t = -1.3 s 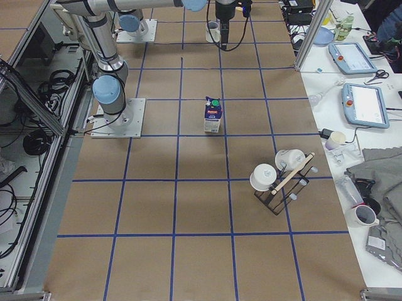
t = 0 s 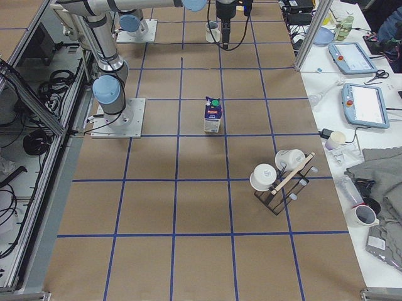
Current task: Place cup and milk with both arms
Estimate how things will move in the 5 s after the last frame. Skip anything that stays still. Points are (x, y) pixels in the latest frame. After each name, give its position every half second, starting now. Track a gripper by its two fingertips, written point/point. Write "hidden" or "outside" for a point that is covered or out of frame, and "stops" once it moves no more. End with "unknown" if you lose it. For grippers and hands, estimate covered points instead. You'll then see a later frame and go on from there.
white mug: (213, 32) (213, 32) (213, 32) (213, 32) (213, 32) (213, 32) hidden hidden hidden (236, 51) (240, 56)
left gripper: (225, 48)/(225, 41) (225, 48)/(225, 41) (225, 48)/(225, 41) (225, 48)/(225, 41) (225, 48)/(225, 41) (225, 51)/(225, 44) (224, 56)/(224, 49) (225, 63)/(225, 55) (222, 76)/(222, 69) (216, 102)/(216, 94) (215, 109)/(215, 100)
right gripper: outside outside outside outside (212, 19)/(217, 19) (212, 24)/(216, 24) (214, 28)/(218, 28) (218, 29)/(221, 29) (224, 34)/(227, 34) (232, 45)/(235, 45) (235, 49)/(239, 48)

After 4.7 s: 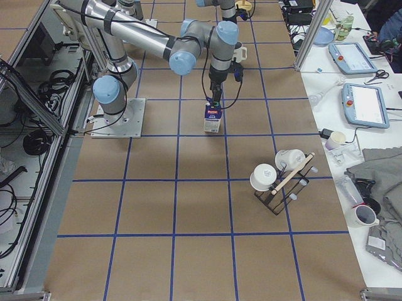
blue and white milk carton: (213, 115) (213, 115) (218, 110) (227, 101) (234, 89) (239, 77) (244, 65) stops
left gripper: (215, 105)/(215, 97) (215, 110)/(215, 101) (219, 105)/(219, 97) (227, 92)/(227, 87) (234, 79)/(234, 75) (240, 66)/(240, 62) (245, 54)/(245, 50) (243, 49)/(243, 44) (241, 43)/(240, 38) (239, 40)/(239, 33) (239, 41)/(238, 34)
right gripper: (233, 47)/(236, 47) (236, 50)/(240, 49) (238, 43)/(243, 42) (240, 30)/(245, 30) outside outside outside outside outside outside outside

